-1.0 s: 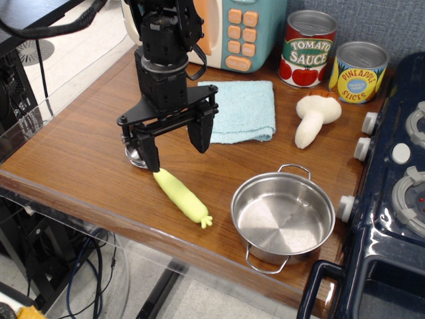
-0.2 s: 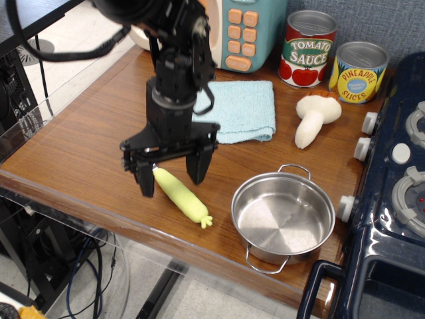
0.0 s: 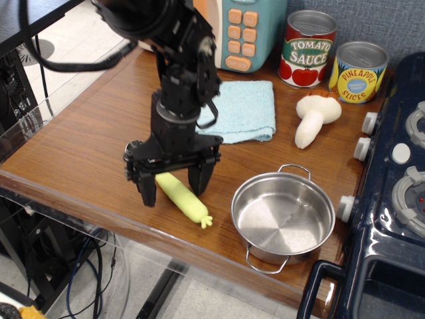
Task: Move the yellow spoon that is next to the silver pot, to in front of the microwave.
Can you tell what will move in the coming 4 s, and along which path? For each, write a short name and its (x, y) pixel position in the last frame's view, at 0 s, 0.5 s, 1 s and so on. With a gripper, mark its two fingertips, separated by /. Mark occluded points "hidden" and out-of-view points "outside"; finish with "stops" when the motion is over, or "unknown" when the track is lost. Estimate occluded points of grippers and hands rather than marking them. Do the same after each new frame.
yellow-handled metal spoon: (170, 185) (157, 180) (143, 175) (110, 136) (101, 93) (115, 92) (121, 99) (123, 97) (126, 96)
black robot gripper: (150, 205)/(199, 195) (142, 200)/(180, 190) (134, 195)/(162, 185) (97, 152)/(126, 147) (90, 106)/(114, 107) (105, 101)/(125, 104) (111, 108)/(130, 112) (101, 96)/(131, 100) (91, 81)/(131, 83)

